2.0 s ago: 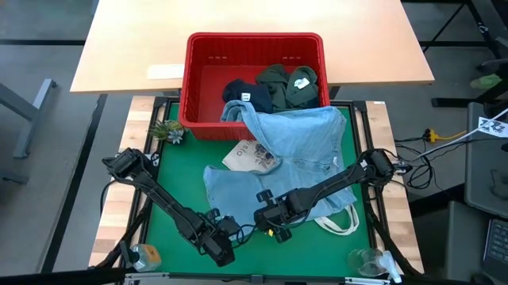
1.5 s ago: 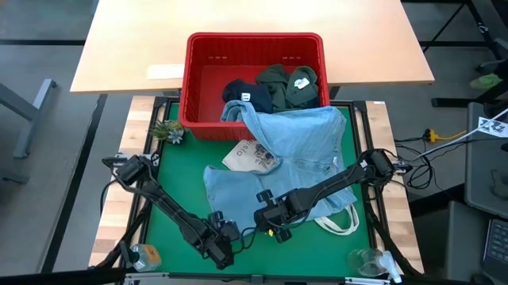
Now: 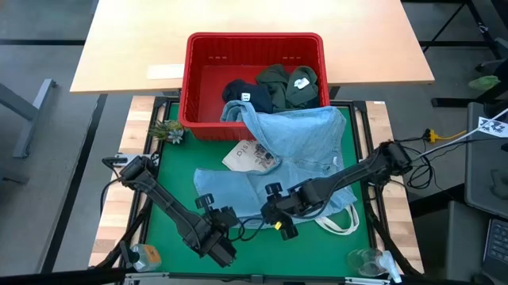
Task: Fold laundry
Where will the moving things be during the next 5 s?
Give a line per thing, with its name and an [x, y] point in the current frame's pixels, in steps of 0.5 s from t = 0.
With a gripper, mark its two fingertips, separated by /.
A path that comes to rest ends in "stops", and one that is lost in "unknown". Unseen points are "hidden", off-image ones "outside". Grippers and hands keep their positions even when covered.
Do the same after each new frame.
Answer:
robot's left gripper: [220, 216]/[221, 218] [226, 207]/[227, 208] [230, 209]/[231, 210] [233, 211]/[234, 212] [233, 210]/[234, 213] [221, 212]/[223, 216] [208, 236]/[210, 241] [211, 226]/[217, 233] [225, 207]/[232, 214] [225, 204]/[231, 211] [219, 204]/[224, 210]
robot's right gripper: [271, 221]/[268, 209] [256, 218]/[254, 205] [251, 214]/[251, 202] [247, 210]/[249, 197] [248, 207]/[248, 207] [245, 208]/[245, 207] [236, 195]/[236, 195] [237, 181]/[237, 180] [240, 181]/[240, 181] stops

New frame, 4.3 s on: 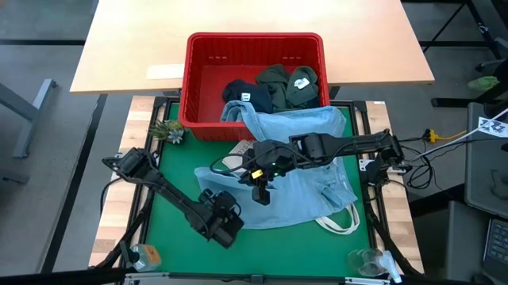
robot's left gripper: [226, 201]/[233, 208] [222, 205]/[228, 211] [220, 209]/[221, 210] [218, 216]/[218, 216] [209, 220]/[209, 220] [201, 226]/[201, 226] [201, 223]/[204, 229] [200, 231]/[204, 238] [217, 236]/[219, 243] [229, 221]/[232, 230] [233, 212]/[236, 223]
robot's right gripper: [240, 181]/[240, 181] [241, 182]/[241, 181] [241, 181]/[241, 180] [256, 169]/[256, 168] [266, 177]/[267, 177] [282, 182]/[282, 181] stops

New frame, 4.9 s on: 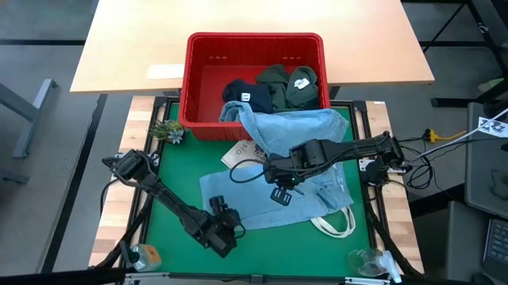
robot's left gripper: [233, 212]/[236, 223] [228, 213]/[230, 219] [224, 219]/[224, 219] [211, 230]/[211, 230] [213, 229]/[215, 235] [226, 211]/[228, 218] [222, 179]/[225, 185] [218, 173]/[220, 179] [211, 180]/[212, 186] [211, 182]/[211, 186] [198, 185]/[198, 185]

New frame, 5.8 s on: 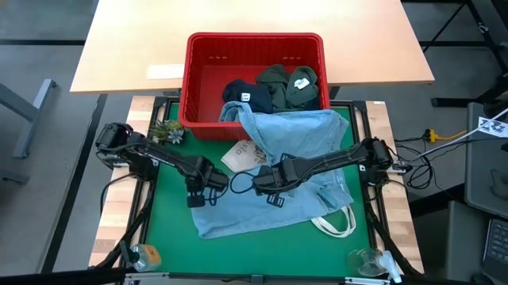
robot's left gripper: [194, 185]/[194, 187] [194, 183]/[195, 188] [193, 188]/[194, 192] [202, 210]/[203, 214] [206, 221]/[207, 229] [209, 220]/[210, 228] [210, 219]/[212, 226] [211, 219]/[212, 226] [209, 222]/[210, 229] [199, 229]/[200, 237] [198, 231]/[198, 239]
robot's right gripper: [279, 181]/[279, 180] [278, 181]/[279, 178] [291, 177]/[293, 170] [298, 198]/[299, 190] [305, 210]/[305, 202] [294, 202]/[297, 195] [289, 202]/[291, 195] [286, 203]/[287, 201] [283, 217]/[284, 216] [288, 214]/[289, 213] [292, 212]/[293, 211]

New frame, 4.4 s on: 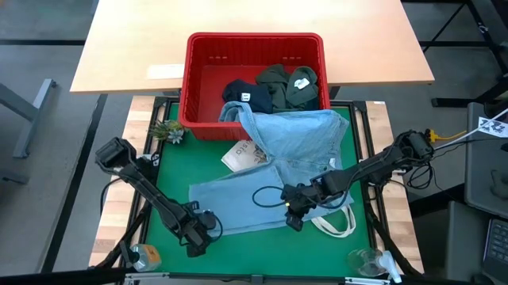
robot's left gripper: [200, 229]/[201, 236] [198, 231]/[198, 238] [194, 235]/[195, 242] [201, 230]/[202, 237] [211, 195]/[215, 202] [192, 187]/[197, 192] [190, 190]/[195, 194] [203, 203]/[207, 208] [212, 230]/[216, 236] [202, 237]/[205, 243] [197, 240]/[200, 246]
robot's right gripper: [286, 216]/[286, 215] [291, 211]/[292, 210] [293, 214]/[293, 212] [281, 201]/[281, 200] [269, 189]/[269, 188] [270, 172]/[271, 171] [270, 166]/[271, 165] [268, 184]/[268, 182] [273, 209]/[273, 207] [276, 212]/[276, 211] [281, 212]/[281, 210]

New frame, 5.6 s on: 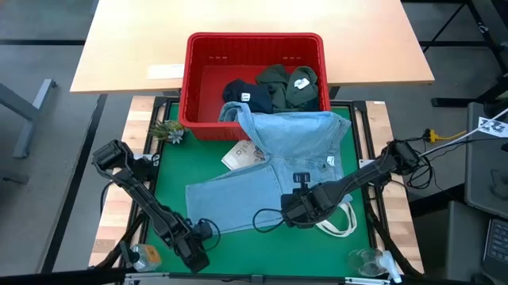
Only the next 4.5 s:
robot's left gripper: [200, 250]/[201, 253] [195, 240]/[197, 244] [181, 211]/[183, 214] [174, 208]/[181, 214] [184, 208]/[193, 212] [188, 209]/[195, 213] [192, 211]/[192, 211] [172, 220]/[173, 220] [180, 222]/[180, 222] [227, 205]/[227, 205]
robot's right gripper: [295, 198]/[295, 197] [296, 201]/[296, 199] [297, 201]/[297, 199] [298, 202]/[297, 201] [298, 202]/[298, 201] [298, 202]/[298, 201] [298, 202]/[297, 200] [304, 198]/[304, 196] [310, 199]/[310, 197] [314, 200]/[313, 199]

